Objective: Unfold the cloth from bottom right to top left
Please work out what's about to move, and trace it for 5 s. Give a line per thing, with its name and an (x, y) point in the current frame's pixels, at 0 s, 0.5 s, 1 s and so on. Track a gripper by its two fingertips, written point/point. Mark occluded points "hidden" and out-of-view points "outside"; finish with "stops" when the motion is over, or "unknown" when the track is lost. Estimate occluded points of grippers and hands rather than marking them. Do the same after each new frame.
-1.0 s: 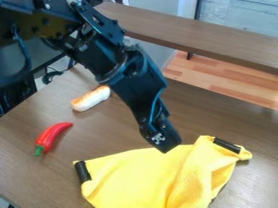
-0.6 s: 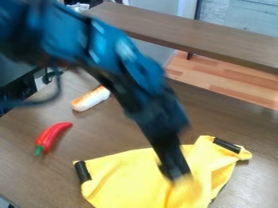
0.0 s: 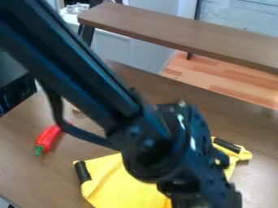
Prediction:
yellow cloth with black taped corners: (158, 178) (158, 178) (158, 178) (157, 178) (158, 173) (159, 164) (161, 155) (160, 151) (159, 149) (158, 147) (159, 144)
black robot gripper: outside outside outside outside (154, 194)/(165, 193) (144, 159)/(156, 157) (134, 124)/(147, 121) (137, 112)/(150, 110) (141, 107)/(153, 107) (149, 102)/(159, 102) (147, 98)/(158, 97)

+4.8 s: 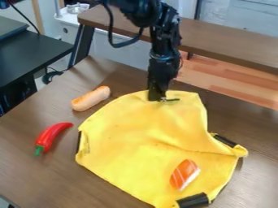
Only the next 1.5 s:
black robot gripper: (152, 100)/(162, 100) (141, 96)/(152, 94) (136, 95)/(146, 92) (142, 99)/(148, 99)

